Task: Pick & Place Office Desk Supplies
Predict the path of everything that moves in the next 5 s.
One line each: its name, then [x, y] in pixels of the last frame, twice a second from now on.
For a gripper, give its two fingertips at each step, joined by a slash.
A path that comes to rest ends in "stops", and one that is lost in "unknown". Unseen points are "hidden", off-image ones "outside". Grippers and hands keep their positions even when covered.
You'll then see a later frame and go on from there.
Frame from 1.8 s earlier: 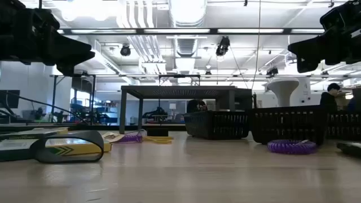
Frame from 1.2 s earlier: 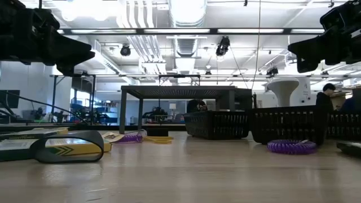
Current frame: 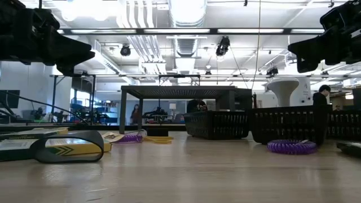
robot's right gripper: [290, 48]/[290, 49] [290, 49]/[290, 49] [290, 48]/[290, 49] [290, 49]/[290, 49] [290, 48]/[290, 49] [289, 42]/[289, 42] [294, 6]/[294, 7] [268, 31]/[268, 31] [225, 58]/[225, 58] [216, 85]/[212, 90] [221, 111]/[216, 110]

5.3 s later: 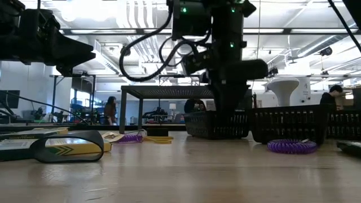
black plastic basket: [217, 124] [210, 101] [196, 67] [204, 69] [209, 72] [209, 75] [209, 78] stops
black plastic basket: [289, 125] [289, 125] [289, 125] [289, 125] [289, 125] [289, 125] [289, 125] [289, 125] [285, 125] [278, 125] [272, 125]
robot's right gripper: [227, 121]/[223, 119] [215, 107]/[215, 107] [185, 19]/[185, 19] [205, 58]/[205, 58] [202, 69]/[202, 69] [204, 73]/[204, 73] [200, 67]/[201, 66] [215, 35]/[215, 37] [348, 67]/[336, 67] outside/[341, 110] [348, 115]/[314, 113]

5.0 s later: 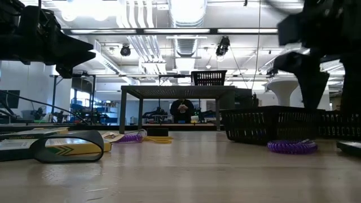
black plastic basket: [272, 125] [272, 125] [272, 125] [253, 96] [206, 32] [161, 9] [145, 47] [160, 77] [167, 79] [169, 80] [170, 81]
robot's right gripper: [348, 115]/[314, 113] [345, 102]/[315, 100] [316, 117]/[295, 113] [307, 122]/[305, 122] outside outside [145, 50]/[146, 50] [161, 76]/[161, 76] [171, 79]/[171, 79] [172, 79]/[172, 79] [171, 69]/[172, 68]

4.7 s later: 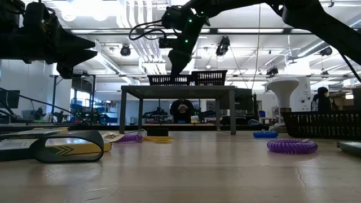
black plastic basket: [326, 125] [326, 125] [326, 125] [326, 125] [327, 125] [327, 125] [328, 125] [328, 125] [328, 125] [321, 121] [260, 47]
robot's right gripper: [172, 80]/[172, 79] [170, 51]/[171, 51] [218, 11]/[214, 16] [346, 53]/[344, 57] [339, 101]/[342, 103] [340, 120]/[343, 120] [303, 82]/[303, 82] [314, 84]/[314, 84] [320, 112]/[323, 111] [321, 124]/[321, 124] [260, 31]/[260, 31]

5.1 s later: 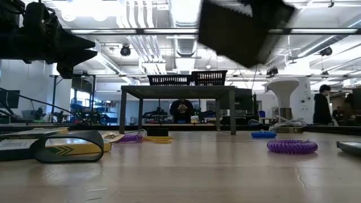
black plastic basket: [245, 28] [156, 8] [158, 41] [160, 74] [163, 76] stops
blue spiral wrist coil: [264, 134] [264, 134] [264, 134] [264, 134] [264, 134] [264, 134] [264, 134] [265, 134] [269, 135] [239, 113] [183, 45]
robot's left gripper: [97, 53]/[95, 45] [97, 53]/[95, 45] [97, 54]/[95, 46] [98, 56]/[96, 48] [98, 56]/[96, 48] [98, 57]/[95, 49] [98, 61]/[96, 54] [99, 58]/[96, 51] [99, 58]/[96, 51] [99, 55]/[96, 48] [99, 53]/[97, 46]
robot's right gripper: [241, 1]/[241, 1] outside [151, 58]/[151, 58] [161, 68]/[162, 68] [167, 67]/[169, 66] [181, 41]/[183, 42] [232, 51]/[233, 53] [262, 114]/[266, 115] [271, 139]/[272, 138] [228, 110]/[229, 110] [176, 32]/[176, 33]

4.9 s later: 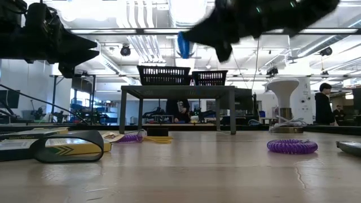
robot's left gripper: [99, 53]/[97, 46] [99, 55]/[97, 47] [99, 55]/[97, 47] [98, 55]/[94, 47] [91, 12]/[84, 2] [80, 71]/[77, 68] [58, 98]/[56, 100] [50, 119]/[50, 119] [64, 123]/[66, 123] [64, 127]/[66, 126] [75, 112]/[76, 111]
robot's right gripper: [182, 37]/[182, 37] [191, 51]/[191, 52] [203, 81]/[204, 81] [192, 35]/[195, 37] [229, 8]/[229, 12] [226, 31]/[226, 33] [216, 43]/[218, 44] [217, 44]/[217, 46] [212, 56]/[213, 57] [202, 65]/[202, 67] [202, 63]/[203, 65]

